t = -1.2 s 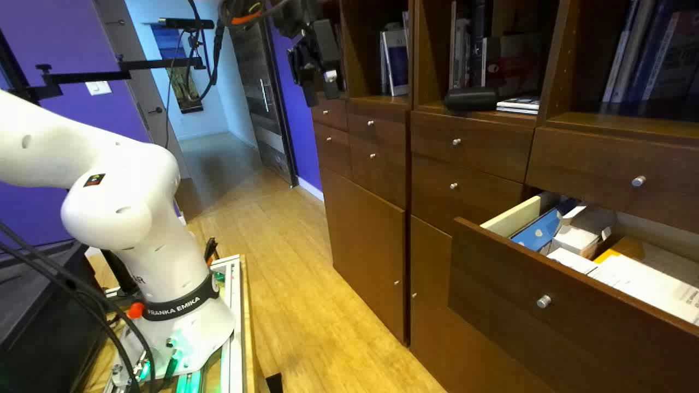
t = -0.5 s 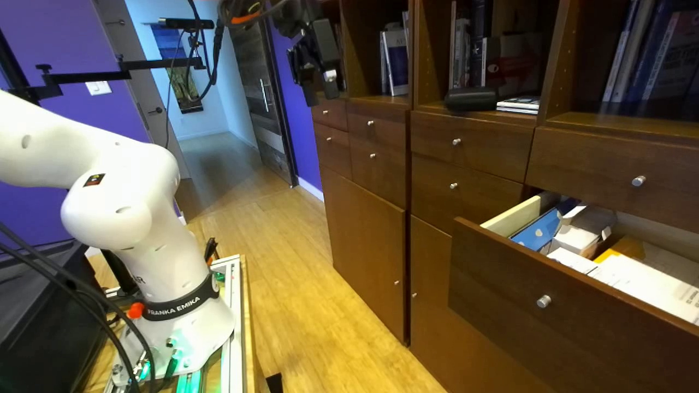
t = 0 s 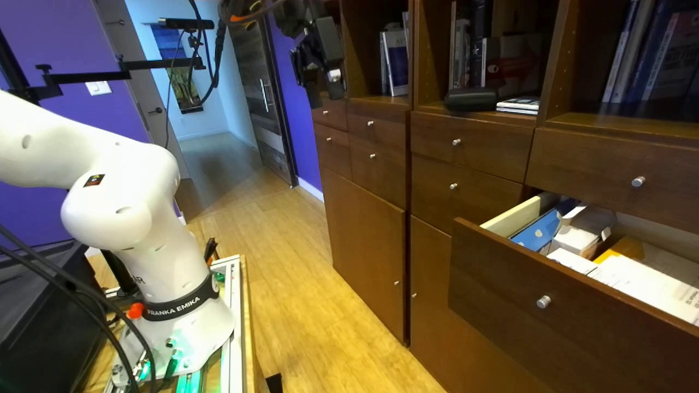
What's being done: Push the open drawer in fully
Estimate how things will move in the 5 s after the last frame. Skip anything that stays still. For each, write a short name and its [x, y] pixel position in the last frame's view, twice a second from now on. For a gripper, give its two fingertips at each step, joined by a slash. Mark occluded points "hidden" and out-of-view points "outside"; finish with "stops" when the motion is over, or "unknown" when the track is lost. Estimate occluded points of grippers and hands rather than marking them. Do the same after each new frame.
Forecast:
brown wooden drawer: [579, 282] [579, 282] [579, 282] [579, 282] [579, 282] [579, 282] [579, 282] [579, 282] [581, 280] [589, 276] [594, 273]
gripper: [338, 97]/[320, 106] [374, 115]/[343, 123] [421, 192]/[369, 186] [437, 245]/[380, 231] [449, 251]/[393, 235] [508, 277]/[450, 254] [546, 297]/[487, 268] [572, 314]/[510, 280] [583, 312]/[521, 278] [588, 283]/[528, 256] [598, 277]/[537, 253]

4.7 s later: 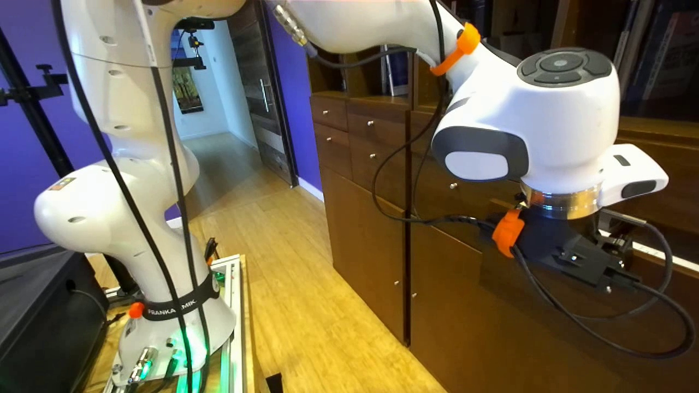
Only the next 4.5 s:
brown wooden drawer: [593, 274] [596, 272] [599, 270] [601, 268] [605, 264] stops
gripper: [595, 276]/[535, 252] [598, 277]/[537, 253] [597, 265]/[539, 244] [615, 266]/[555, 245] [624, 257]/[564, 237] [626, 261]/[567, 240] [614, 279]/[555, 252] [547, 233]/[499, 207] [462, 171]/[432, 150] [406, 158]/[383, 138]

